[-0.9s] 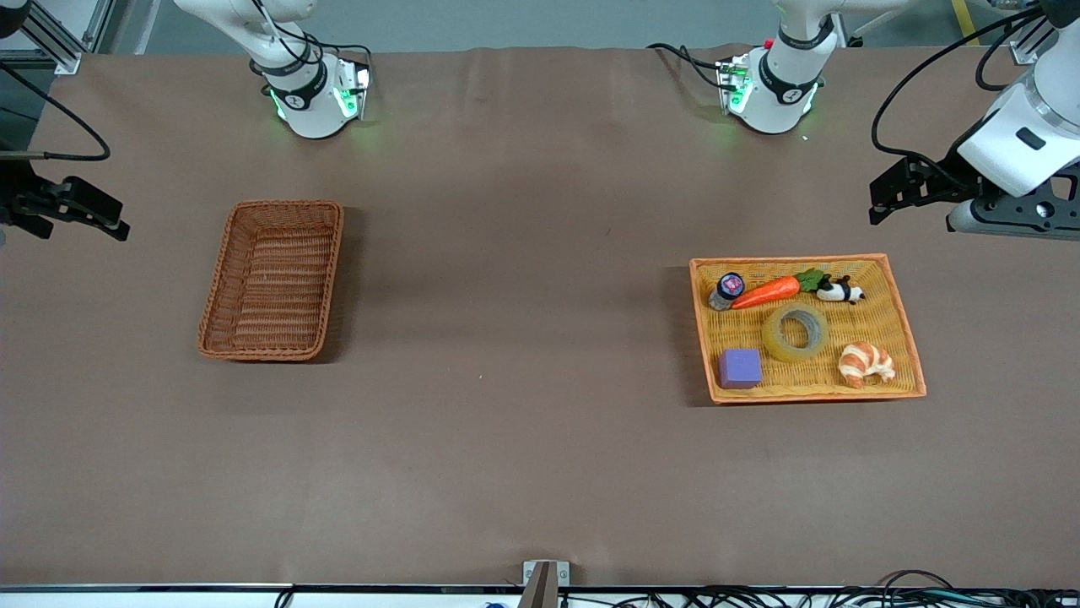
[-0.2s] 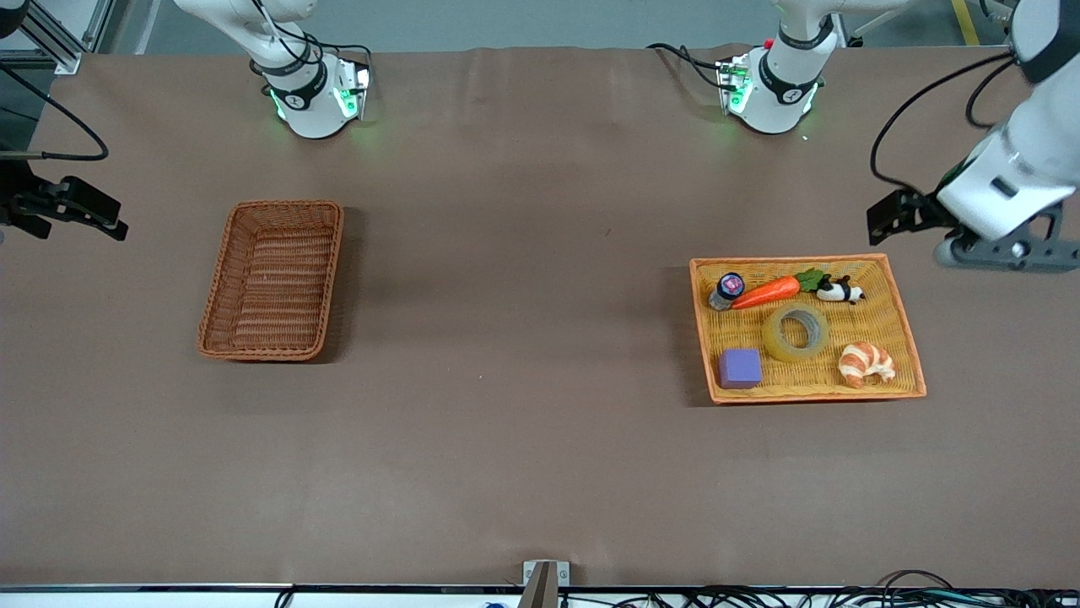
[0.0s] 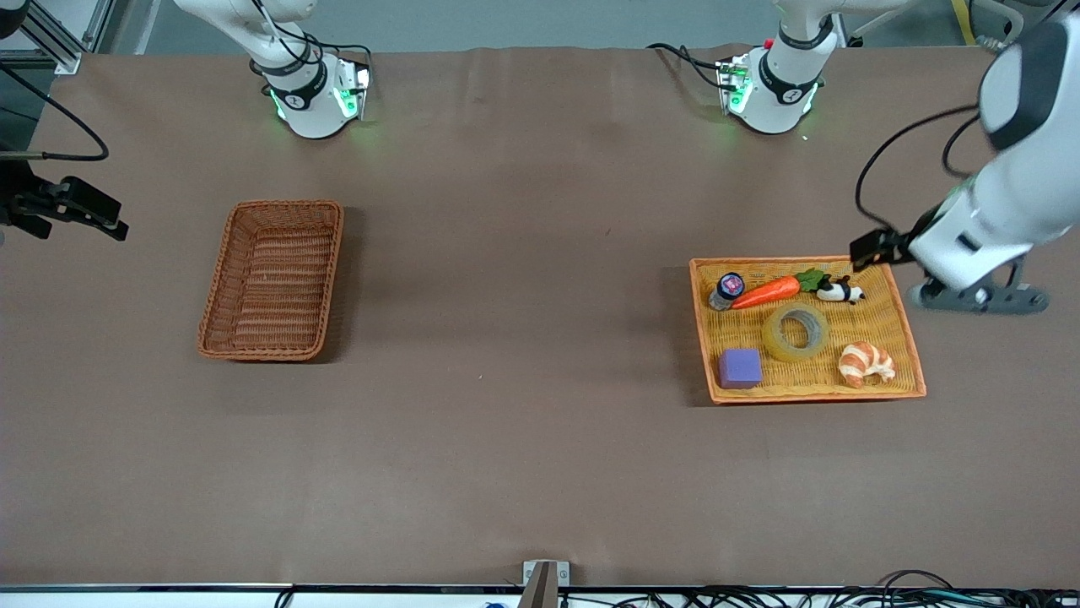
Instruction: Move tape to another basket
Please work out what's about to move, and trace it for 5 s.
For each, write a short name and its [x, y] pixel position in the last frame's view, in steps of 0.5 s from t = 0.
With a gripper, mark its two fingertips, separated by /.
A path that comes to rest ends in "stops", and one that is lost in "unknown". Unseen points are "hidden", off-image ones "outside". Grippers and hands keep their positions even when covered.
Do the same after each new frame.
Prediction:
yellow tape roll: [795, 333] [795, 333] [795, 333] [802, 329] [810, 325] [725, 304] [611, 270] [510, 247] [466, 266] [472, 277] [478, 274]
robot's left gripper: [856, 268]/[922, 272] [820, 331]/[874, 333] [808, 333]/[855, 333] [800, 328]/[831, 328] [822, 324]/[832, 324] [768, 314]/[780, 315] [624, 266]/[635, 267] [526, 237]/[537, 239] [464, 264]/[476, 266] [459, 300]/[503, 305] [532, 315]/[587, 319]
robot's right gripper: [52, 232]/[122, 234] [52, 232]/[123, 234] [52, 232]/[123, 234] [52, 232]/[122, 234] [52, 231]/[122, 233] [52, 231]/[122, 233] [53, 231]/[123, 233] [58, 233]/[128, 234] [73, 241]/[141, 242] [108, 255]/[172, 253] [297, 287]/[349, 282]

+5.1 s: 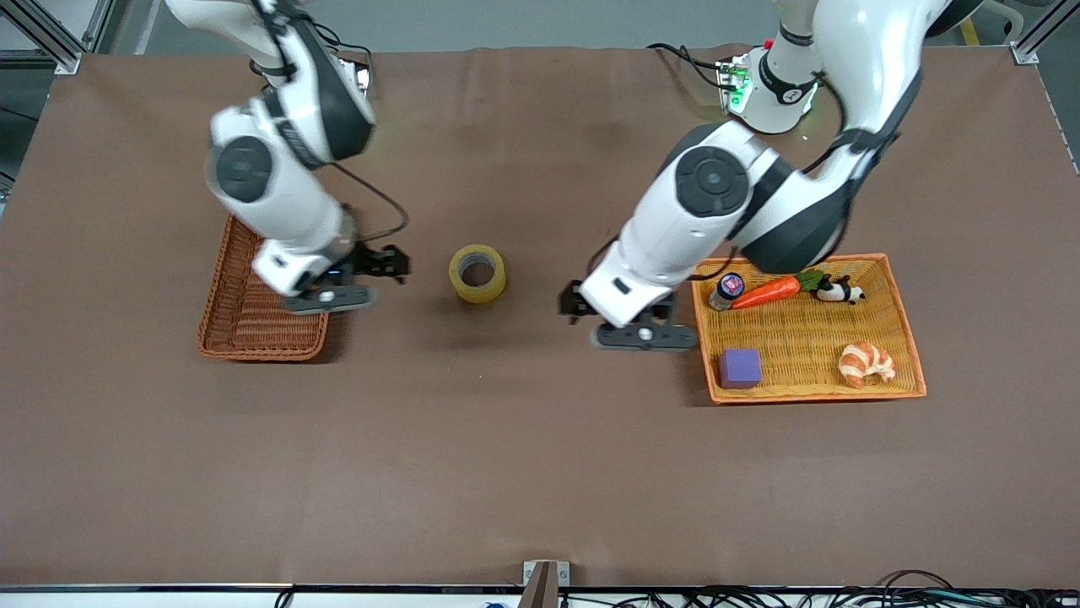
yellow tape roll: [478, 274] [478, 274] [478, 274] [474, 276] [458, 284] [343, 286] [275, 286] [276, 282] stops
robot's left gripper: [573, 319]/[629, 322] [687, 311]/[749, 318] [812, 254]/[882, 261] [859, 204]/[931, 210] [868, 222]/[937, 228] [868, 227]/[937, 233] stops
robot's right gripper: [347, 286]/[398, 280] [424, 287]/[468, 278] [436, 285]/[478, 275] [451, 282]/[470, 277] [436, 288]/[446, 287] [303, 287]/[315, 287] [243, 286]/[254, 286] [245, 279]/[255, 280] [253, 276]/[263, 277] [215, 282]/[255, 285] [104, 255]/[161, 260]

